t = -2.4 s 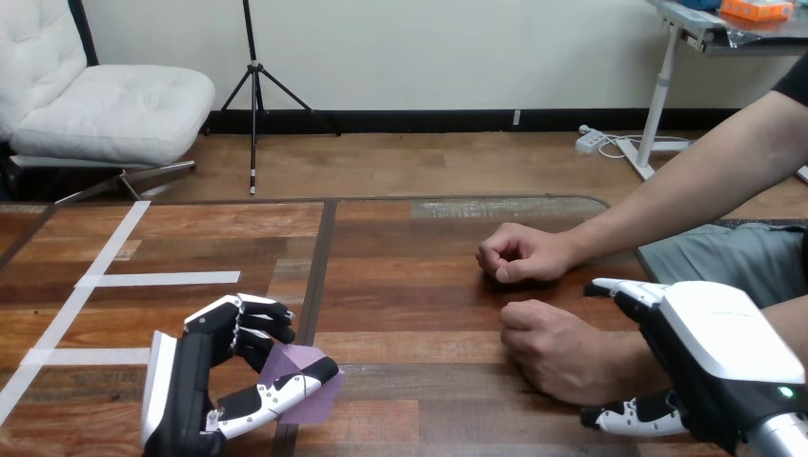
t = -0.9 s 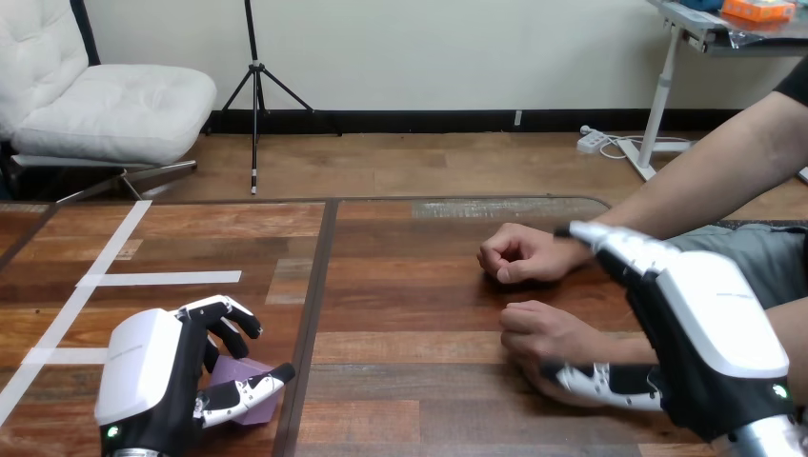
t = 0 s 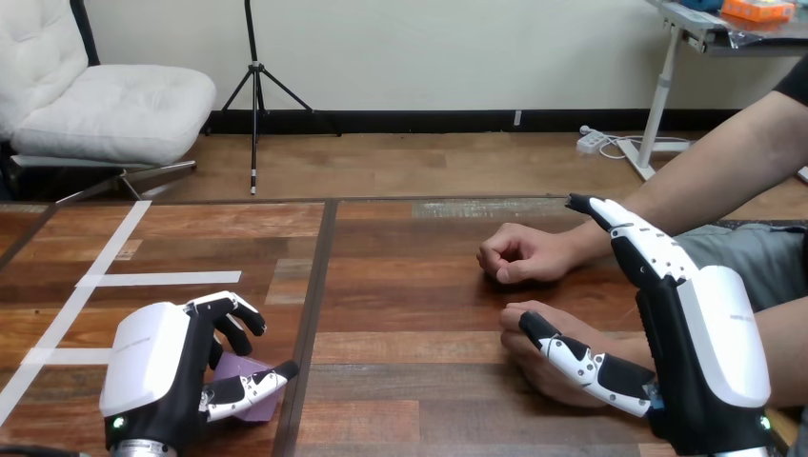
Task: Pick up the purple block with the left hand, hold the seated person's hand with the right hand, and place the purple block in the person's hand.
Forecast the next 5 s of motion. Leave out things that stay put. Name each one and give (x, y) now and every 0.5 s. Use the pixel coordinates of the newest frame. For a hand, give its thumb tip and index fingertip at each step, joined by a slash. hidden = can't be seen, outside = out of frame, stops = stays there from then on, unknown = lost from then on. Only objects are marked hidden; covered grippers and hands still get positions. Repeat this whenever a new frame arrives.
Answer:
purple block: (245, 386) (245, 385) (244, 384) (241, 384) (241, 384) (241, 384) (241, 384) (241, 383) (240, 380) (238, 376) (237, 371)
left robot hand: (295, 367)/(261, 331) (292, 368)/(265, 322) (297, 377)/(268, 315) (311, 395)/(269, 309) (312, 398)/(265, 304) (314, 401)/(264, 301) (317, 401)/(268, 305) (314, 397)/(270, 310) (304, 387)/(268, 318) (297, 378)/(267, 323) (297, 370)/(270, 316)
right robot hand: (524, 319)/(568, 202) (524, 319)/(566, 204) (524, 319)/(564, 205) (524, 319)/(563, 207) (524, 319)/(563, 208) (524, 319)/(563, 209) (524, 320)/(563, 211) (525, 322)/(562, 213) (524, 323)/(561, 214) stops

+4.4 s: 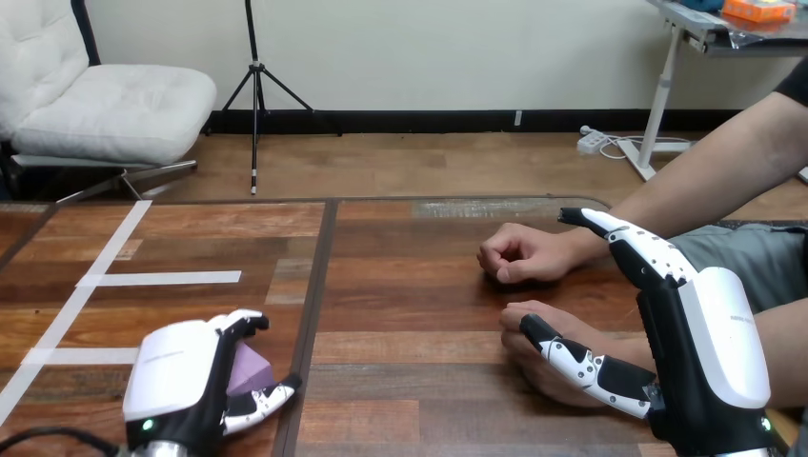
purple block: (239, 377) (237, 372) (236, 367) (233, 363) (229, 359) stops
left robot hand: (297, 380)/(266, 324) (297, 372)/(269, 318) (298, 364)/(272, 311) (292, 360)/(270, 318) (284, 356)/(266, 328) (285, 357)/(265, 328) (285, 357)/(265, 328) (285, 357)/(264, 328) (282, 356)/(261, 326) (283, 354)/(261, 324) (289, 351)/(267, 322)
right robot hand: (524, 323)/(561, 215) (523, 326)/(559, 219) (522, 329)/(557, 223) (522, 332)/(556, 227) (523, 335)/(554, 231) stops

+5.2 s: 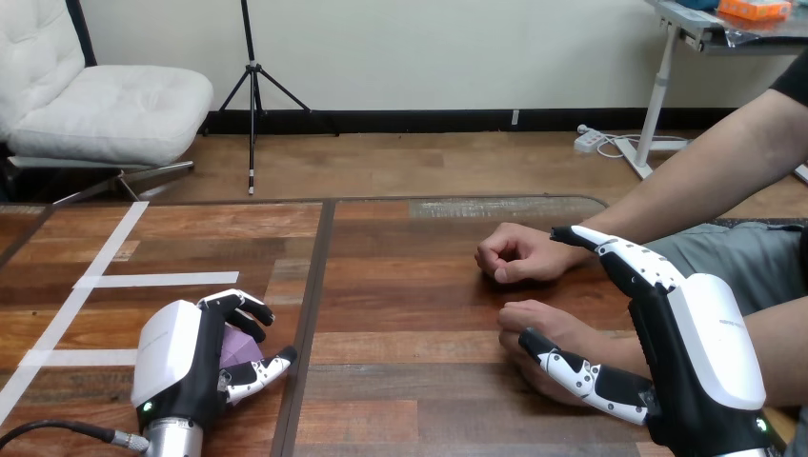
purple block: (231, 359) (234, 360) (237, 370) (245, 375) (254, 377) (268, 390) (285, 407) stops
left robot hand: (293, 351)/(270, 321) (299, 350)/(274, 319) (307, 346)/(274, 317) (315, 349)/(281, 319) (324, 349)/(290, 318) (333, 349)/(299, 318) (338, 349)/(302, 315) (339, 344)/(304, 310) (343, 349)/(308, 309) (348, 356)/(314, 309) (353, 371)/(317, 312)
right robot hand: (523, 336)/(552, 234) (523, 336)/(552, 234) (524, 337)/(553, 234) (524, 337)/(553, 234) (524, 338)/(552, 235) (524, 339)/(551, 235) (526, 345)/(554, 235) (534, 349)/(562, 229) (536, 350)/(565, 226) stops

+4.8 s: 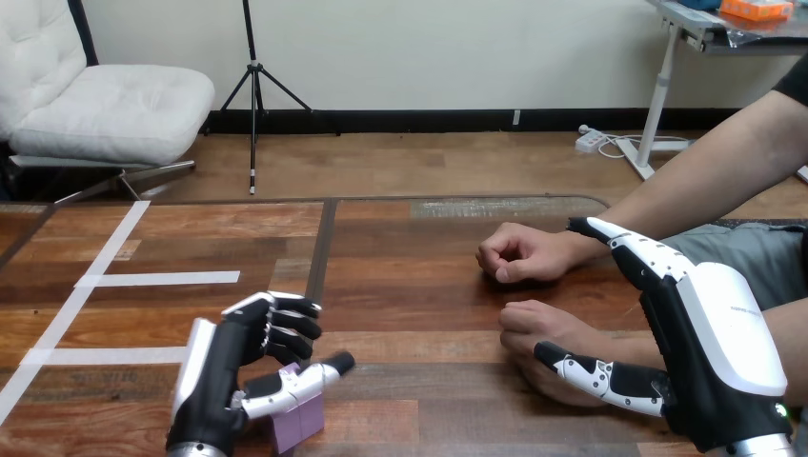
purple block: (288, 410) (287, 408) (287, 405) (285, 403) (278, 399) (267, 393) (263, 393) (261, 392) (260, 392) (271, 391) (288, 391)
left robot hand: (351, 360)/(317, 309) (356, 387)/(318, 315) (361, 414)/(319, 321) (357, 424)/(311, 332) (343, 417)/(300, 348) (326, 403)/(292, 364) (323, 397)/(287, 365) (321, 396)/(285, 365) (321, 394)/(284, 365) (332, 391)/(296, 363) (350, 390)/(315, 361)
right robot hand: (538, 350)/(568, 223) (537, 357)/(567, 230) (537, 363)/(566, 237) stops

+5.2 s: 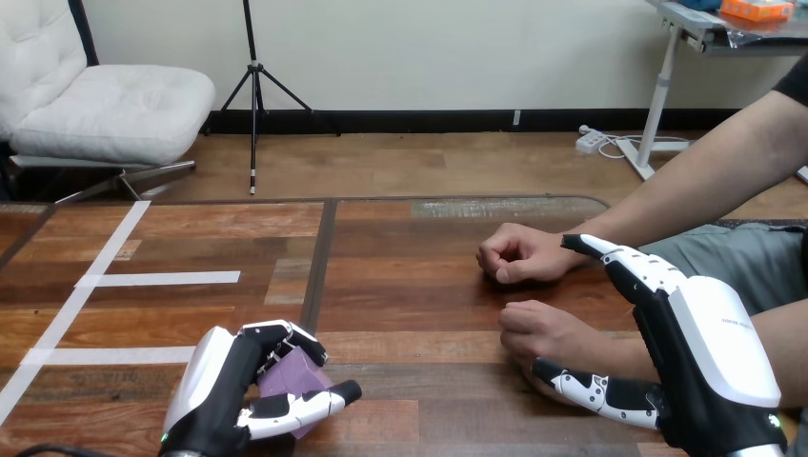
purple block: (295, 391) (292, 388) (294, 385) (297, 379) (294, 374) (299, 370) stops
left robot hand: (357, 389)/(323, 360) (353, 390)/(317, 353) (353, 388)/(321, 350) (356, 380)/(322, 342) (350, 374)/(317, 335) (351, 372)/(319, 331) (349, 369)/(318, 326) stops
right robot hand: (535, 366)/(563, 241) (535, 366)/(563, 241) (537, 367)/(563, 242) (539, 367)/(566, 242) (539, 369)/(566, 242) (539, 369)/(566, 242) (539, 367)/(566, 242) (542, 371)/(568, 244) (559, 387)/(577, 259) (594, 406)/(604, 280) (629, 424)/(631, 302)

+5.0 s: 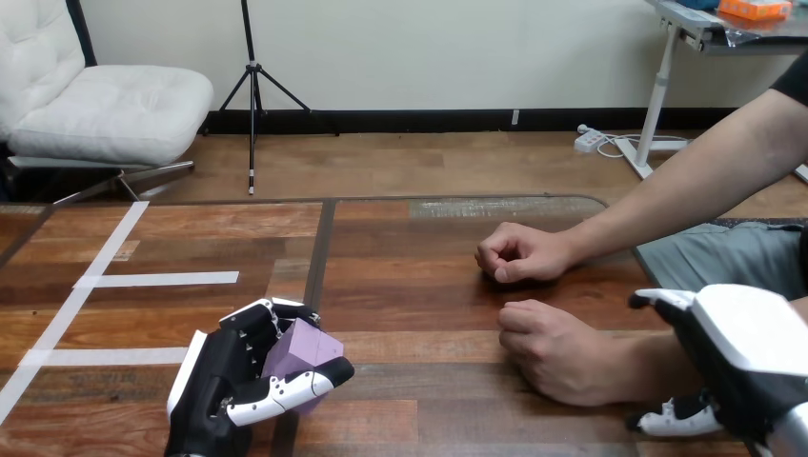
right robot hand: (629, 424)/(631, 302) (658, 420)/(643, 307) (660, 417)/(641, 306) (659, 427)/(636, 319) (655, 434)/(628, 330) (650, 440)/(622, 335) (648, 441)/(618, 337) (646, 438)/(618, 337) (643, 433)/(618, 337) (643, 433)/(619, 340) (640, 425)/(620, 342)
human hand on the right: (506, 306)/(509, 322) (506, 306)/(509, 322) (508, 306)/(510, 322) (508, 306)/(510, 322) (507, 306)/(509, 322) (506, 306)/(508, 323) (503, 308)/(507, 325) (499, 311)/(504, 329) (494, 316)/(501, 335) stops

